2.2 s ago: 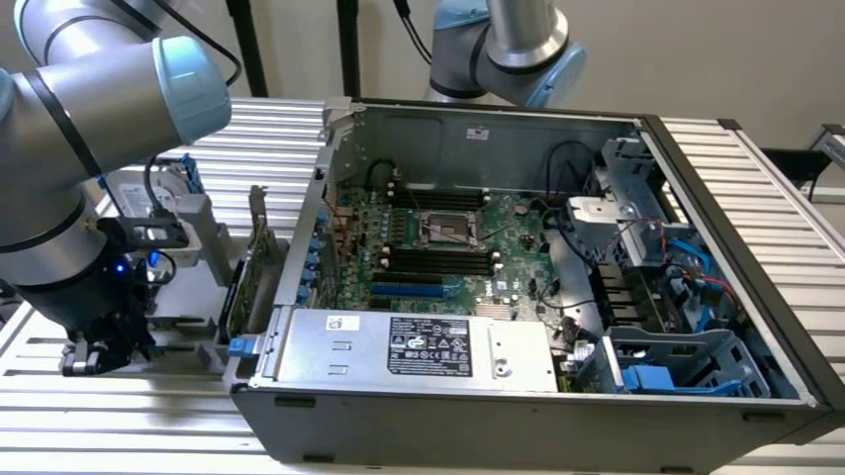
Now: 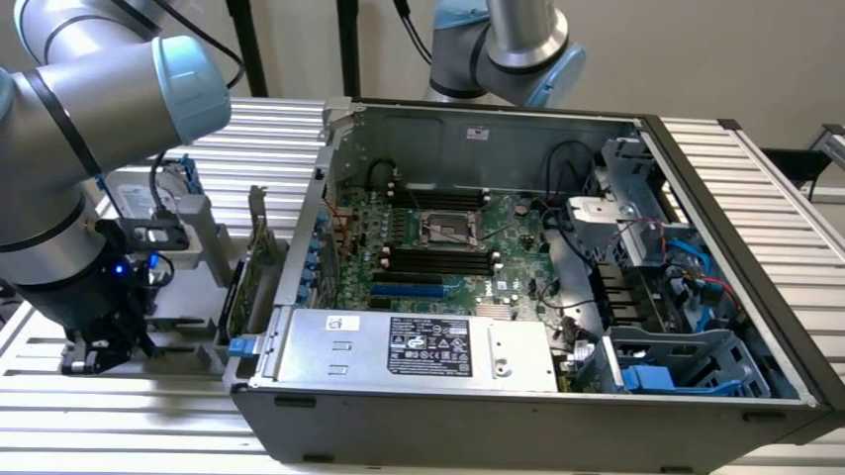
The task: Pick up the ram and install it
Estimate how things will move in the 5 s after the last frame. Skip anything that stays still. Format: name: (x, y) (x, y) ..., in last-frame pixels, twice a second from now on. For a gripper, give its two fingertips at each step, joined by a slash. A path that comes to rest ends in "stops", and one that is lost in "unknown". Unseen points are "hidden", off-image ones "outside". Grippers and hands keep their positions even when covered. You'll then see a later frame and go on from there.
green RAM stick: (137, 352) (132, 346) (127, 340) (121, 334) (116, 329) (110, 315) (103, 301) (104, 285) (110, 268) (116, 252) (130, 239)
gripper: (141, 351)/(140, 354) (141, 351)/(140, 354) (138, 347)/(137, 351) (131, 338)/(130, 341) (122, 326)/(120, 330) (113, 314)/(112, 317) (106, 299)/(105, 303) (104, 284)/(103, 287) (109, 268)/(107, 271) (119, 250)/(117, 253) (135, 233)/(133, 236)

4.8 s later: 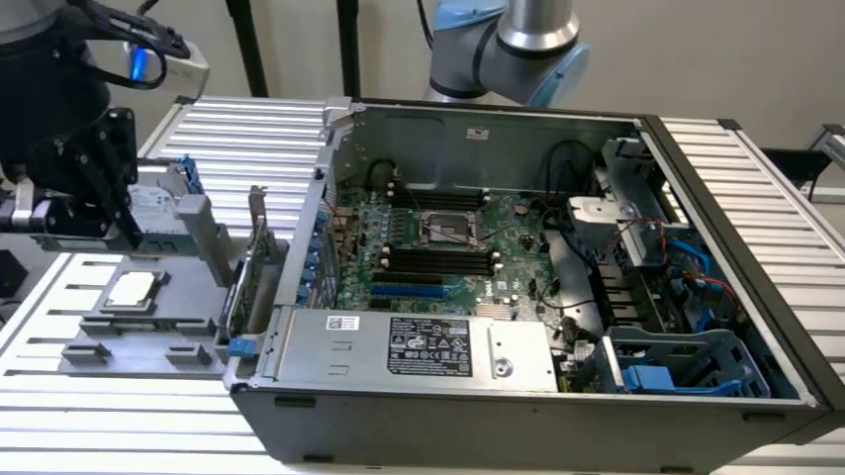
green RAM stick: (120, 241) (144, 235) (168, 228) (192, 221) (216, 214) (244, 212) (273, 211) (302, 210) (331, 208) (351, 203) (370, 197)
gripper: (128, 239)/(127, 243) (146, 224)/(145, 227) (172, 214)/(170, 218) (200, 210)/(198, 213) (229, 208)/(228, 212) (258, 208)/(257, 211) (287, 207)/(286, 211) (316, 207)/(315, 210) (344, 206)/(344, 209) (372, 204)/(372, 207) (394, 200)/(394, 204)

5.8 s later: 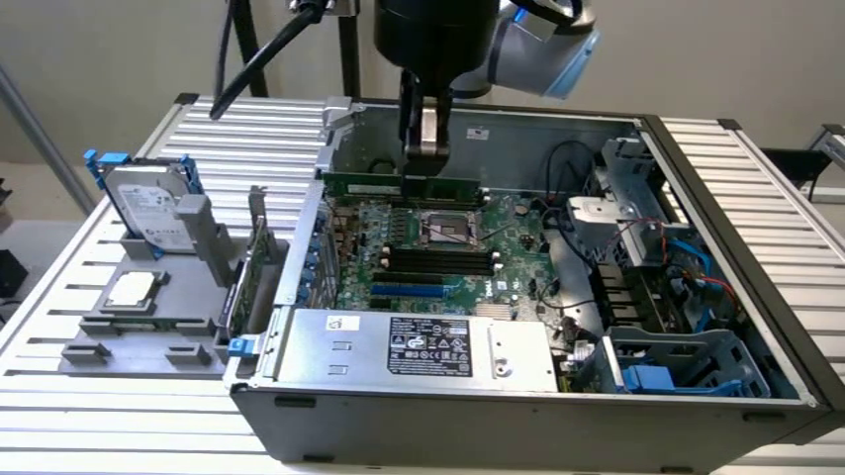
green RAM stick: (401, 187) (412, 186) (424, 185) (435, 184) (444, 183) (444, 183) (444, 183) (444, 183) (445, 181) (447, 182) (449, 187)
gripper: (412, 184)/(413, 187) (423, 175)/(424, 177) (438, 175)/(438, 177) (451, 178)/(452, 181) (454, 181)/(455, 184) (454, 181)/(455, 184) (454, 181)/(455, 184) (454, 181)/(454, 184) (453, 178)/(453, 181) (458, 180)/(458, 183) (458, 186)/(459, 189)

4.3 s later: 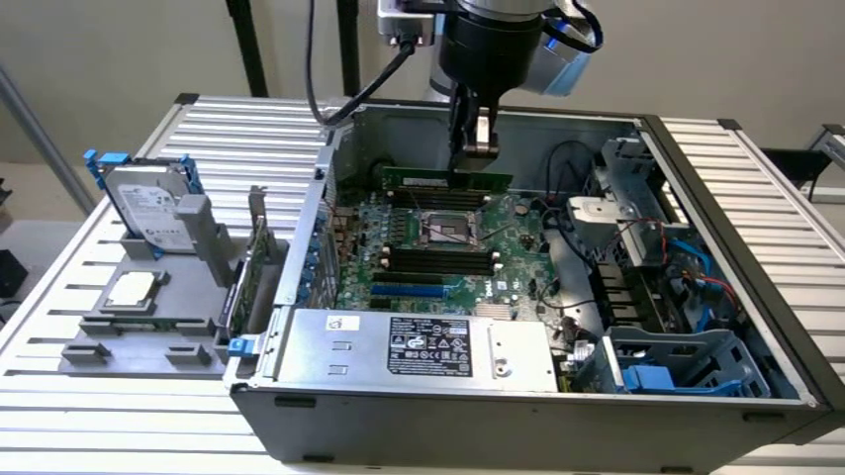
green RAM stick: (446, 179) (448, 185) (449, 191) (449, 196) (448, 202) (447, 207) (446, 212) (445, 216) (444, 221) (443, 226) (443, 231)
gripper: (456, 178)/(456, 181) (459, 184)/(459, 186) (458, 190)/(458, 193) (457, 196)/(458, 199) (457, 202)/(457, 205) (456, 206)/(456, 208) (454, 209)/(454, 211) (452, 213)/(453, 216) (451, 218)/(452, 221) (451, 224)/(451, 226) (450, 229)/(450, 231)

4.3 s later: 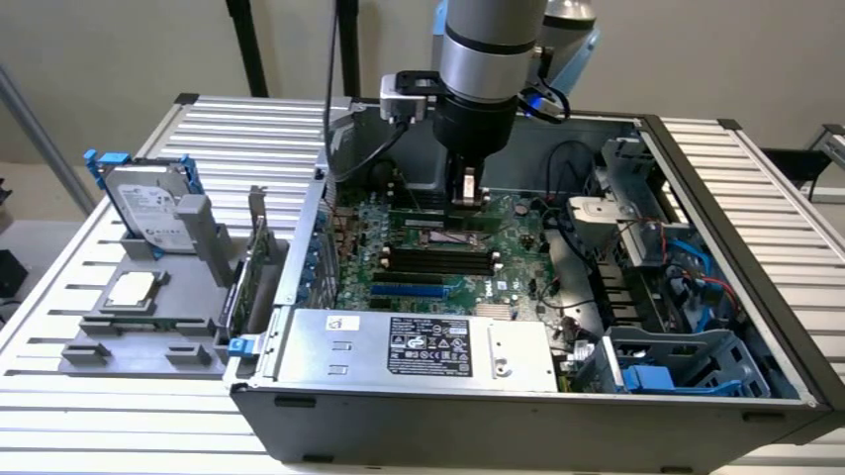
green RAM stick: (444, 224) (443, 229) (442, 234) (442, 239) (441, 243) (442, 246) (442, 248) (443, 251) stops
gripper: (451, 222)/(451, 224) (450, 227)/(451, 229) (450, 232)/(450, 235) (449, 237)/(449, 239) (449, 242)/(449, 244) (449, 248)/(449, 250) (449, 249)/(449, 251) stops

